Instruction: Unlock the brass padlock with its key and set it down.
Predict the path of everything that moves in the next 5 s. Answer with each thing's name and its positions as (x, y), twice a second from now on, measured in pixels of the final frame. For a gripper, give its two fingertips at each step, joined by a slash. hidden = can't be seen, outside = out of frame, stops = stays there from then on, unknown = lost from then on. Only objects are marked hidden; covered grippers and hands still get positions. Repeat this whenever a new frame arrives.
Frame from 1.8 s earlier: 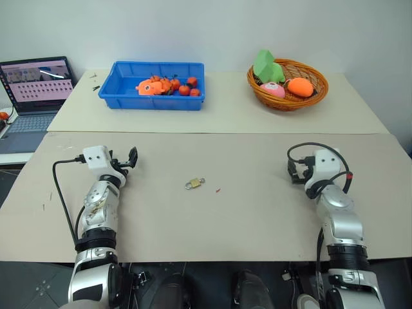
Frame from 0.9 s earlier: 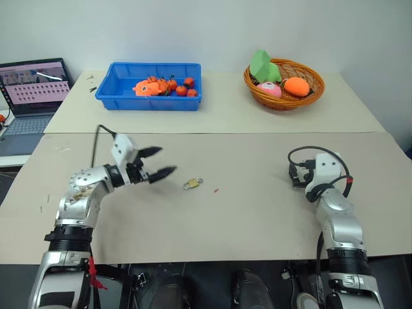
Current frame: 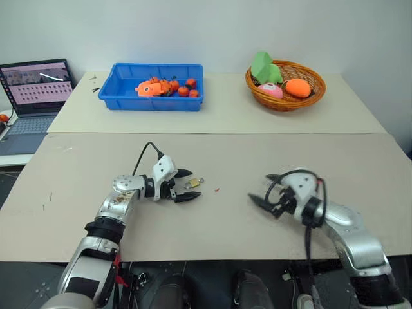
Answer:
brass padlock: (194, 183) (194, 183) (194, 183) (195, 181) (195, 179) (195, 179) (195, 179) (195, 179) (196, 178) (196, 176) (192, 173)
left gripper: (193, 173)/(202, 193) (190, 172)/(197, 194) (193, 174)/(200, 196) (196, 174)/(201, 188) (197, 174)/(200, 182) (188, 167)/(191, 176) (188, 164)/(194, 180) (193, 165)/(201, 185) (197, 167)/(204, 185) (200, 170)/(204, 180) (197, 168)/(200, 176)
right gripper: (248, 194)/(265, 176) (237, 203)/(245, 180) (231, 199)/(235, 174) (232, 192)/(237, 167) (232, 189)/(239, 164) (228, 191)/(237, 166) (227, 188)/(237, 163) (229, 184)/(240, 159) (231, 181)/(242, 157) stops

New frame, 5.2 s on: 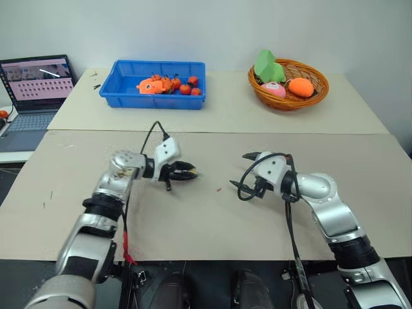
brass padlock: (190, 171) (175, 152) (179, 159) (185, 166) (188, 171) (192, 170) stops
small silver key: (199, 173) (185, 152) (189, 160) (195, 167) (198, 172) (202, 172) stops
left gripper: (196, 167)/(198, 175) (182, 147)/(184, 157) (185, 155)/(188, 165) (192, 162)/(194, 173) (195, 167)/(196, 178) (198, 166)/(200, 177) (198, 165)/(200, 176) stops
right gripper: (229, 181)/(242, 156) (218, 177)/(223, 151) (207, 174)/(207, 149) (202, 177)/(199, 154) (202, 179)/(197, 158) (199, 179)/(195, 159) (204, 172)/(201, 159) (205, 167)/(203, 162) (203, 166)/(202, 157) (203, 173)/(202, 165) (202, 173)/(201, 164)

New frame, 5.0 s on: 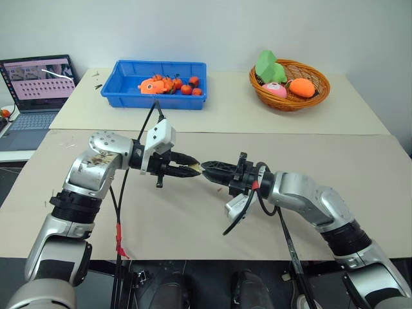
right gripper: (202, 173)/(201, 164) (202, 171)/(201, 167) (201, 169)/(200, 167) (201, 171)/(200, 164) (200, 172)/(199, 161) (210, 174)/(209, 162) (209, 173)/(207, 162) (207, 171)/(206, 162) (207, 168)/(206, 165) (204, 167)/(204, 164) (201, 166)/(202, 162)

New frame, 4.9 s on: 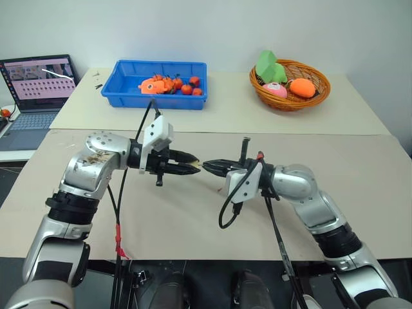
left gripper: (199, 160)/(201, 171) (198, 159)/(200, 170) (198, 160)/(200, 170) (199, 159)/(201, 170) (199, 159)/(201, 170) (200, 159)/(202, 170) (200, 156)/(202, 168) (201, 154)/(202, 168) (202, 149)/(205, 173) stops
right gripper: (202, 166)/(203, 163) (199, 167)/(200, 159) (199, 169)/(197, 153) (198, 168)/(195, 154) stops

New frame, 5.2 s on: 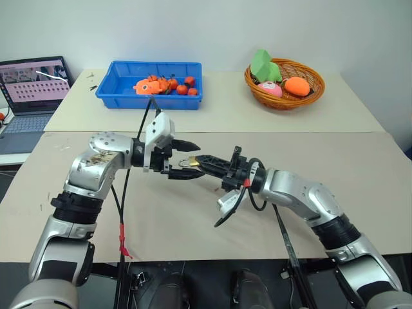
brass padlock: (191, 162) (203, 154) (207, 149) (202, 154) (198, 159) (198, 161) (199, 162) (202, 164) (208, 173) (213, 184) (217, 193)
small silver key: (201, 160) (213, 154) (217, 150) (212, 154) (208, 159) (208, 162) (209, 162) (212, 164) (217, 173) (222, 184) (227, 193)
left gripper: (201, 149)/(205, 173) (183, 147)/(189, 160) (184, 158)/(186, 159) (191, 160)/(193, 162) (192, 158)/(194, 161) (193, 157)/(195, 160) (193, 158)/(195, 160) (192, 157)/(194, 159) (184, 149)/(186, 150) (172, 134)/(175, 135) (172, 133)/(175, 134)
right gripper: (196, 164)/(195, 157) (209, 157)/(208, 151) (213, 153)/(212, 146) (208, 157)/(207, 150) (204, 163)/(202, 156) (203, 165)/(202, 158) (205, 166)/(204, 159) (207, 167)/(206, 160) (213, 176)/(212, 169) (218, 188)/(217, 178) (225, 196)/(228, 173)

